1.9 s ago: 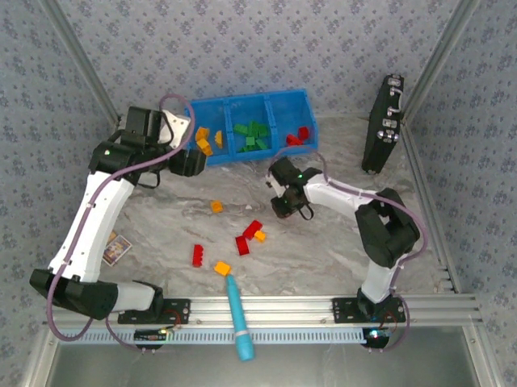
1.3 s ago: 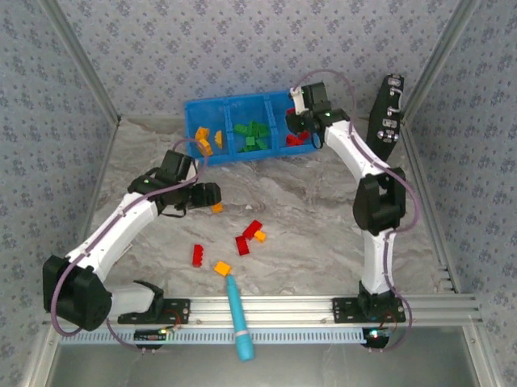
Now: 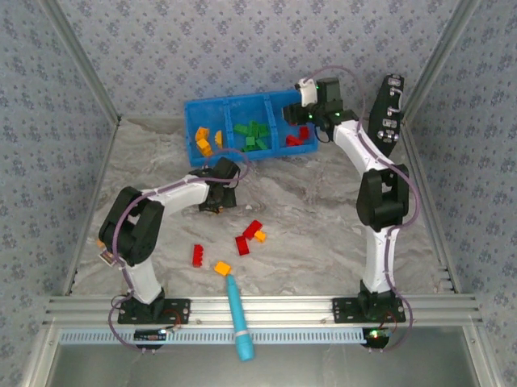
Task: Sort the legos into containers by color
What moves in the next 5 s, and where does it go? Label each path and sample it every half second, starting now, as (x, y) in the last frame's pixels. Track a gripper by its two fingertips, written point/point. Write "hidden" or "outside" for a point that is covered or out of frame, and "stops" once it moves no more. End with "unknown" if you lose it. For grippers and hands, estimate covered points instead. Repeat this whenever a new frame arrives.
small orange lego brick: (217, 206) (217, 206) hidden hidden hidden hidden (222, 148) stops
robot's left gripper: (209, 204)/(228, 202) (209, 206)/(224, 204) (212, 208)/(221, 207) (207, 149)/(216, 147) (202, 144)/(213, 141) (195, 147)/(213, 143) (214, 174)/(232, 177) (196, 228)/(214, 231) (208, 256)/(226, 260) (212, 260)/(231, 265) (212, 263)/(231, 269)
robot's right gripper: (285, 111)/(296, 107) (284, 116)/(295, 112) (286, 117)/(297, 113) (298, 136)/(310, 134) (289, 169)/(301, 167) (277, 181)/(289, 179) (273, 167)/(285, 161) stops

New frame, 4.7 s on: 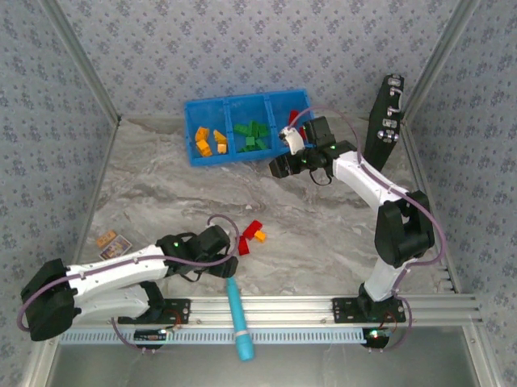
orange lego brick: hidden hidden hidden (217, 264) (217, 264) hidden hidden hidden hidden hidden (213, 151)
robot's left gripper: (213, 259)/(232, 265) (211, 264)/(231, 271) (213, 265)/(228, 271) (211, 246)/(223, 249) (201, 246)/(220, 249) (207, 260)/(227, 263) (211, 266)/(226, 268) (207, 254)/(220, 255) (196, 165)/(208, 164) (207, 136)/(219, 136) (202, 142)/(218, 142)
robot's right gripper: (271, 168)/(284, 162) (272, 168)/(285, 162) (273, 168)/(286, 162) (273, 168)/(287, 162) (273, 168)/(287, 161) (274, 168)/(288, 161) (275, 167)/(289, 161) (275, 168)/(289, 162) (270, 171)/(285, 163) (267, 159)/(284, 149) (266, 161)/(285, 150)

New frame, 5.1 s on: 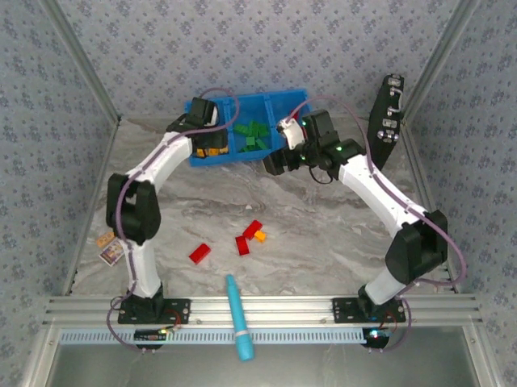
robot's left gripper: (205, 138)/(222, 139) (244, 210)/(259, 220) (257, 229)/(272, 239) (251, 228)/(266, 237) (251, 232)/(266, 241) (253, 233)/(267, 242) (253, 233)/(266, 241) (255, 234)/(265, 240) (257, 220)/(267, 225) (245, 210)/(261, 215) (252, 227)/(268, 234)
robot's right gripper: (265, 162)/(285, 152) (276, 153)/(296, 145) (274, 153)/(294, 147) (278, 156)/(298, 150) (278, 157)/(298, 151) (278, 156)/(298, 150) (278, 157)/(298, 151) (278, 158)/(297, 152) (279, 157)/(298, 152) (282, 156)/(301, 151) (283, 156)/(302, 151)

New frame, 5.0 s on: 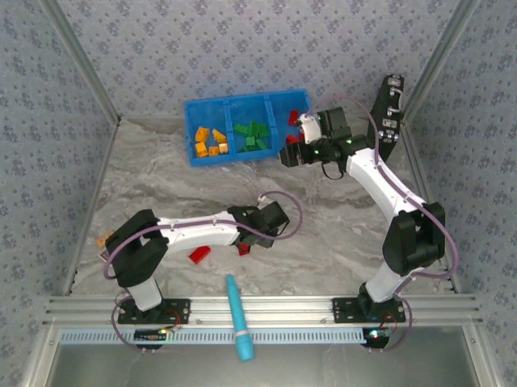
robot's left gripper: (252, 227)/(268, 234) (253, 231)/(267, 238) (259, 229)/(271, 234) (256, 230)/(269, 236) (257, 231)/(265, 235) (254, 230)/(261, 233) (250, 229)/(264, 235) (252, 232)/(262, 238) (253, 234)/(260, 238) (252, 234)/(258, 237) (243, 235)/(257, 242)

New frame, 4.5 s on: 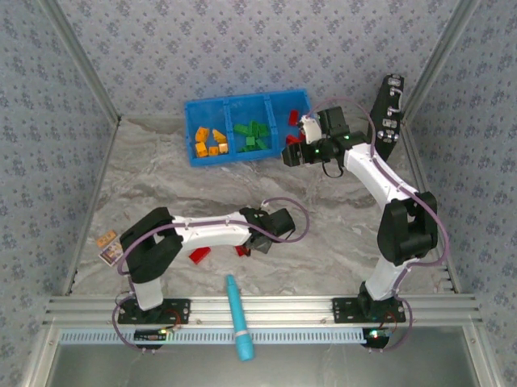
red lego brick: hidden hidden hidden hidden hidden hidden (255, 228) (255, 228) (255, 227) (255, 227) (266, 210)
robot's left gripper: (252, 234)/(257, 237) (243, 235)/(257, 243) (249, 239)/(264, 246) (251, 240)/(266, 248) (256, 246)/(269, 252) (261, 250)/(267, 253) (225, 184)/(230, 184) (205, 135)/(211, 135) (193, 120)/(211, 120) (172, 80)/(195, 83) (181, 229)/(201, 227)
robot's right gripper: (285, 157)/(304, 154) (285, 157)/(304, 154) (285, 157)/(304, 154) (285, 158)/(304, 155) (286, 157)/(304, 154) (287, 157)/(305, 154) (286, 163)/(307, 158) (260, 202)/(285, 205) (243, 226)/(266, 238) (248, 221)/(265, 230) (262, 218)/(269, 220)

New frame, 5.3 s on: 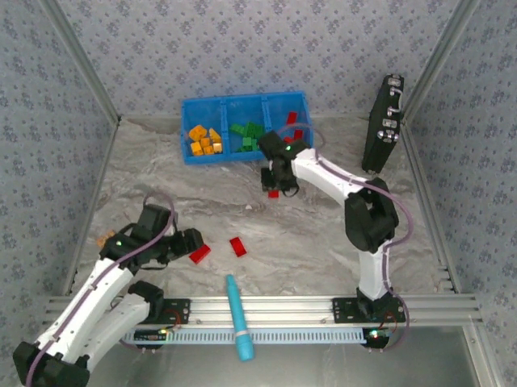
red lego brick: (274, 189) hidden hidden (279, 140) stops
red lego brick: (200, 253) (200, 253) hidden hidden hidden hidden hidden (289, 121) stops
robot's left gripper: (181, 251)/(200, 242) (180, 266)/(202, 249) (185, 260)/(205, 246) (202, 229)/(208, 225) (244, 107)/(250, 104) (268, 113)/(273, 110) (273, 108)/(282, 102) (265, 107)/(279, 101) (199, 86)/(218, 82) (138, 141)/(160, 132) (128, 173)/(151, 162)
robot's right gripper: (270, 189)/(277, 188) (288, 132)/(295, 130) (282, 134)/(299, 130) (282, 131)/(301, 127) (282, 169)/(304, 162) (253, 220)/(273, 206) (249, 223)/(269, 209) (245, 229)/(265, 215) (228, 241)/(248, 227) (235, 249)/(249, 237) (243, 242)/(249, 237)

